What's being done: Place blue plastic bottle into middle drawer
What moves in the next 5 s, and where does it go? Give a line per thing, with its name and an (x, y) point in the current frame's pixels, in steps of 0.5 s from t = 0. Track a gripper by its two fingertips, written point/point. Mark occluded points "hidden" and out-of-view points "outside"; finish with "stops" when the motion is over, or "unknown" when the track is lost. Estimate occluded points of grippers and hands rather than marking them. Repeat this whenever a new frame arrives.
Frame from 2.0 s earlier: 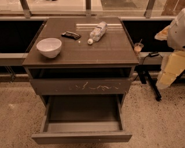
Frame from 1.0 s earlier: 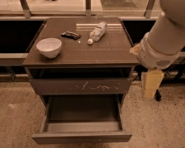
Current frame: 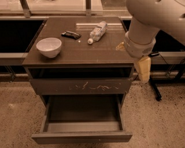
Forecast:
robot gripper with yellow fingers: (116, 49)/(144, 83) (114, 43)/(145, 75) (111, 39)/(144, 70) (106, 36)/(141, 61) (100, 30)/(138, 52) (98, 27)/(134, 47) (96, 21)/(129, 38) (90, 20)/(122, 35) (86, 22)/(117, 35) (84, 25)/(112, 36) (86, 29)/(109, 37)

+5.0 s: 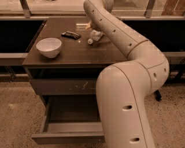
clear plastic bottle with blue label: (98, 32) (98, 33) (99, 30) (103, 27) (108, 28) (108, 30) (108, 30) (109, 41) (114, 45) (119, 49) (123, 54)
robot gripper with yellow fingers: (86, 29)/(109, 37) (90, 32)/(106, 36) (92, 30)/(105, 35) (97, 25)/(108, 33) (101, 23)/(111, 35) (101, 25)/(111, 38) (100, 25)/(110, 39) (103, 36)/(114, 51) (109, 38)/(119, 56) (114, 41)/(123, 60) (120, 44)/(126, 65)

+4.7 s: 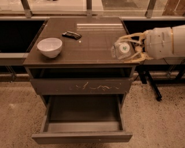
clear plastic bottle with blue label: (121, 50) (124, 56) (128, 61) (116, 83) (104, 105) (99, 105) (91, 104) (86, 105) (84, 107) (81, 109) (78, 108)
robot gripper with yellow fingers: (116, 41)/(124, 62) (123, 45)/(127, 66) (129, 49)/(130, 71) (119, 71)/(116, 90) (108, 94)/(102, 109) (102, 94)/(97, 109) (95, 94)/(89, 107) (89, 97)/(84, 109) (86, 98)/(81, 110) (82, 100)/(78, 112) (79, 101)/(75, 112)

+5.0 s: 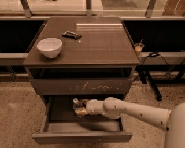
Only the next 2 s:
robot gripper with yellow fingers: (79, 101)/(75, 112) (79, 101)/(75, 111) (82, 98)/(75, 116) (87, 95)/(76, 121) (91, 94)/(81, 122)

